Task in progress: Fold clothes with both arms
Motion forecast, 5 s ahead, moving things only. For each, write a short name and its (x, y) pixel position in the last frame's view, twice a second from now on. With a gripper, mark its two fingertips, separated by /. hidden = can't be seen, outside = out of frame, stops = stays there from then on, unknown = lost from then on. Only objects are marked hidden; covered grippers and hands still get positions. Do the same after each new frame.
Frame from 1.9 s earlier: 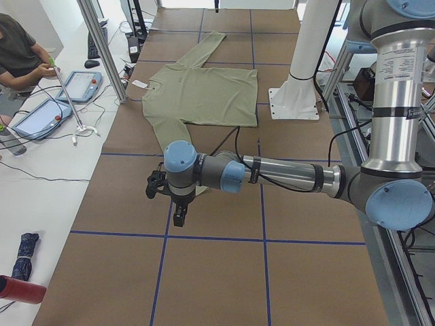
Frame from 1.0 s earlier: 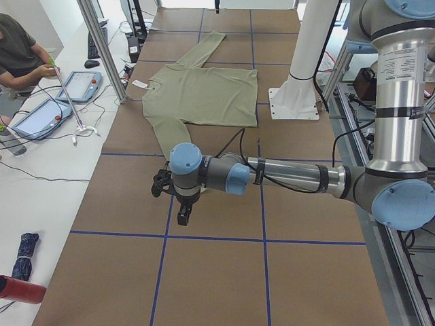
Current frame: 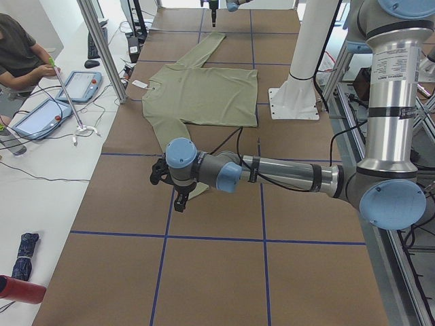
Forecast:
robot's left gripper: (183, 207)/(191, 186) (180, 204)/(189, 183) (180, 203)/(188, 182) (180, 203)/(188, 182) (180, 203)/(189, 183) (180, 203)/(189, 182) (179, 202)/(188, 181) stops
robot's right gripper: (214, 28)/(214, 23) (213, 31)/(214, 27) (212, 33)/(213, 29) (213, 34)/(214, 31) (214, 35)/(214, 32) (213, 33)/(213, 33) (207, 33)/(207, 32) (194, 50)/(194, 50) (176, 79)/(176, 79) (176, 100)/(176, 100) (176, 106)/(176, 106)

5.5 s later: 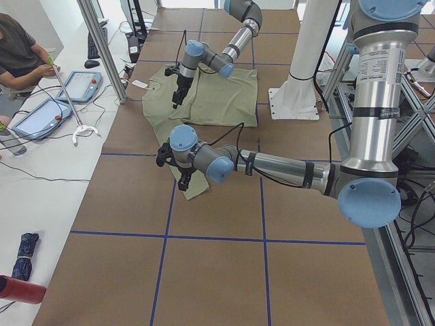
olive green long-sleeve shirt: (196, 107) (196, 107) (196, 107) (196, 107) (196, 107) (196, 106) (196, 105) (196, 104) (197, 100) (198, 97) (199, 96)
robot's left gripper: (185, 187)/(193, 168) (189, 185)/(193, 167) (189, 196)/(192, 178) (189, 200)/(192, 184) (189, 201)/(191, 188) (190, 200)/(192, 189) (190, 186)/(190, 186) (188, 154)/(188, 154) (189, 102)/(189, 101) (189, 66)/(189, 65) (190, 62)/(190, 61)
robot's right gripper: (175, 109)/(179, 106) (180, 92)/(187, 88) (186, 76)/(193, 73) (188, 74)/(195, 71) (188, 74)/(195, 71) (188, 74)/(195, 71) (189, 74)/(195, 71) (195, 67)/(200, 64) (197, 50)/(201, 46) (201, 39)/(204, 34) (204, 34)/(206, 29)

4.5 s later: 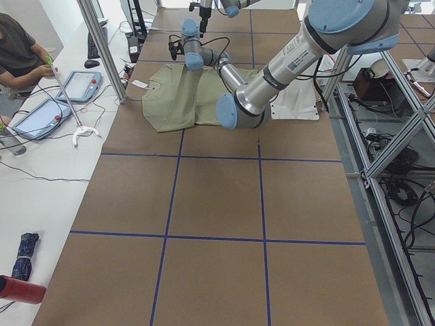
robot's left gripper: (189, 65)/(189, 65) (190, 61)/(190, 61) (193, 62)/(193, 62) (193, 65)/(190, 58) (201, 67)/(198, 54) (206, 84)/(206, 70) (206, 92)/(207, 78) (207, 95)/(207, 81) stops
robot's right gripper: (201, 39)/(204, 34) (204, 34)/(206, 29) (206, 33)/(208, 27) (208, 32)/(210, 27) (209, 37)/(211, 33) (221, 54)/(227, 51) (244, 70)/(250, 66) (254, 73)/(259, 68) (254, 74)/(259, 70) stops

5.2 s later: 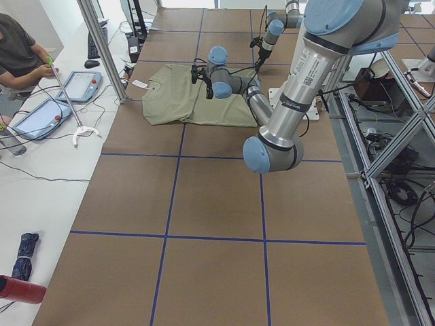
robot's left gripper: (208, 98)/(208, 84) (212, 96)/(210, 83) (235, 104)/(230, 92) (250, 121)/(244, 110) (255, 127)/(250, 118) (255, 126)/(252, 121) (254, 122)/(254, 122) (259, 118)/(259, 118) (273, 112)/(273, 112) (266, 102)/(266, 102) (233, 98)/(232, 98)
robot's right gripper: (256, 72)/(256, 71) (257, 70)/(257, 70) (258, 68)/(258, 68) (258, 68)/(258, 68) (258, 68)/(258, 68) (258, 68)/(258, 68) (258, 68)/(258, 68) (258, 66)/(258, 66) (263, 59)/(263, 59) (258, 51)/(258, 51) (238, 48)/(238, 48)

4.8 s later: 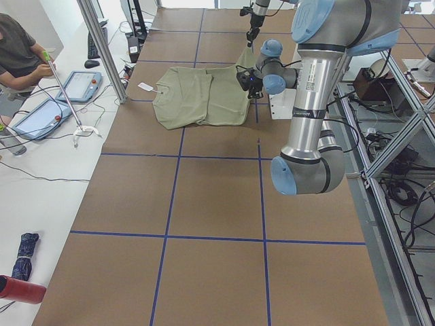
olive green long-sleeve shirt: (204, 94) (199, 95) (193, 95) (191, 96) stops
robot's left gripper: (249, 98)/(248, 98) (210, 100)/(210, 100) (181, 104)/(181, 104) (169, 113)/(169, 113) (171, 112)/(171, 112) (179, 116)/(178, 111) (181, 121)/(181, 115) (186, 122)/(186, 116) (186, 117)/(186, 117) (172, 110)/(172, 109) (165, 112)/(165, 112)
robot's right gripper: (248, 48)/(248, 48) (221, 49)/(221, 49) (196, 51)/(196, 50) (182, 57)/(182, 57) (180, 59)/(180, 59) stops

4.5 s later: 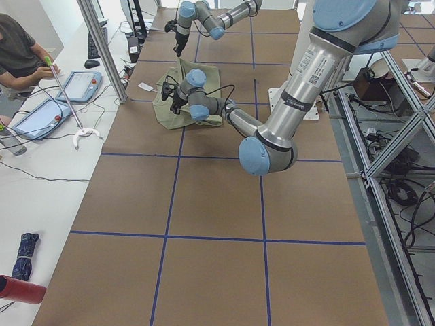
olive green long-sleeve shirt: (188, 96) (188, 96) (187, 97) (187, 97) (187, 97) (186, 97) (186, 97) (186, 97) (186, 97) (187, 97) (201, 92)
robot's left gripper: (172, 110)/(172, 109) (165, 112)/(165, 112) (160, 118)/(160, 118) (159, 122)/(159, 120) (159, 124)/(160, 115) (160, 119)/(161, 110) stops
robot's right gripper: (179, 57)/(179, 57) (177, 60)/(177, 60) (176, 63)/(176, 63) (175, 66)/(177, 64) (174, 65)/(178, 61) (191, 61)/(196, 57) (205, 66)/(211, 62) (210, 70)/(215, 67) (211, 70)/(216, 68) (215, 68)/(215, 67) (224, 64)/(225, 64)

